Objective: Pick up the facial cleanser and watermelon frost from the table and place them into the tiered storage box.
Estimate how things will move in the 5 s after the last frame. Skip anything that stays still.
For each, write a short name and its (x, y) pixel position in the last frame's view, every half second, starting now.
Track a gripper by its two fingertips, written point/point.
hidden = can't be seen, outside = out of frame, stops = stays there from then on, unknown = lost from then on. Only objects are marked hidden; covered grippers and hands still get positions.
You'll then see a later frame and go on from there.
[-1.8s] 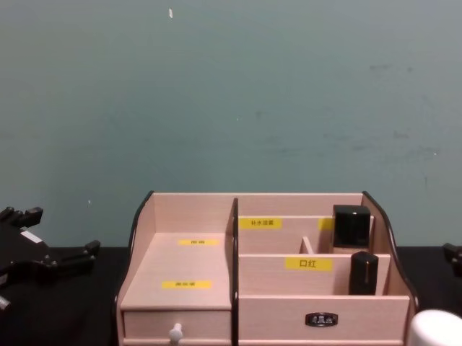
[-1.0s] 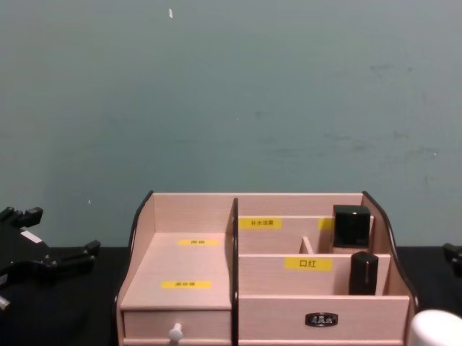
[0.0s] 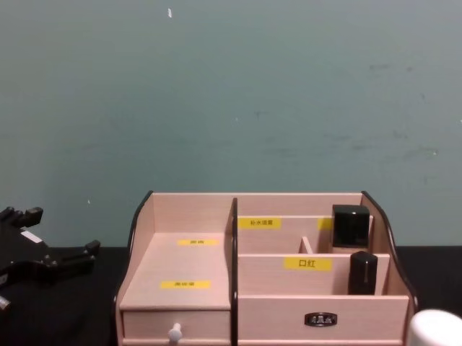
white spray bottle: (435, 334) (435, 334) (435, 334) (435, 334) (435, 334) (435, 334) (435, 334) (435, 334) (434, 334) (430, 331) (425, 328)
robot's right gripper: outside (428, 176)/outside (395, 216)/(438, 185) (406, 289)/(446, 248) (438, 343)/outside outside outside outside outside outside outside

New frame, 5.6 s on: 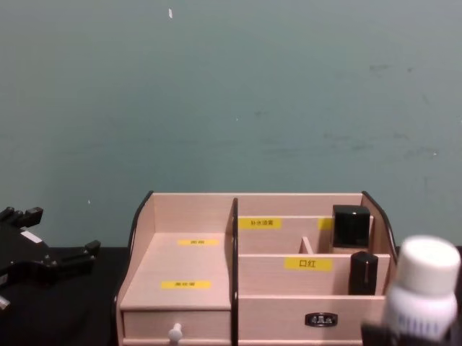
white spray bottle: (419, 323) (375, 239) (332, 179) (303, 169) (292, 176) (287, 181) (281, 186) (279, 196) (279, 209) (278, 222) (278, 224)
robot's right gripper: (366, 341)/(393, 314) (337, 212)/(365, 193) (290, 178)/(318, 163) (267, 171)/(293, 157) (258, 180)/(284, 165) (253, 184)/(278, 170) (247, 183)/(271, 170) (246, 195)/(270, 182) (244, 203)/(269, 189) (239, 205)/(277, 185) (245, 163)/(286, 142)

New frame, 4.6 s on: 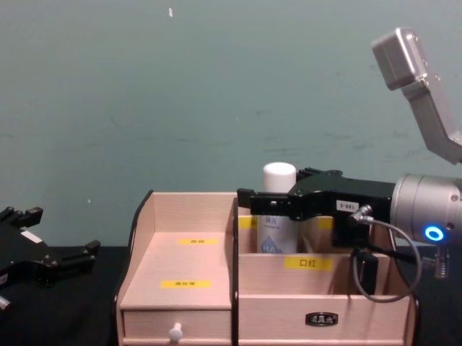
robot's right gripper: (239, 204)/(279, 184) (246, 146)/(288, 123) (250, 145)/(294, 118) (265, 297)/(297, 248) outside/(266, 317) outside outside outside outside outside outside

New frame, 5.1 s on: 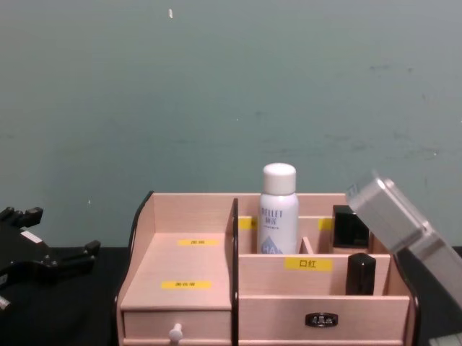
cream jar with blue lid: hidden hidden hidden (218, 332) (194, 279) (178, 248) (176, 251) (175, 257) stops
robot's right gripper: outside outside outside outside/(216, 303) (164, 263)/(196, 231) (151, 243)/(188, 217) (151, 249)/(189, 223) (147, 260)/(185, 234) (148, 265)/(186, 239) (157, 249)/(208, 215) (163, 212)/(215, 180)

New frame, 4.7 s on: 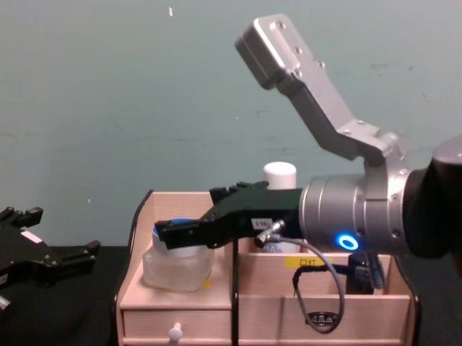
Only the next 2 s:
robot's right gripper: (160, 238)/(211, 205) (173, 189)/(228, 158) (291, 154)/(348, 128) (421, 196)/outside (451, 222)/outside

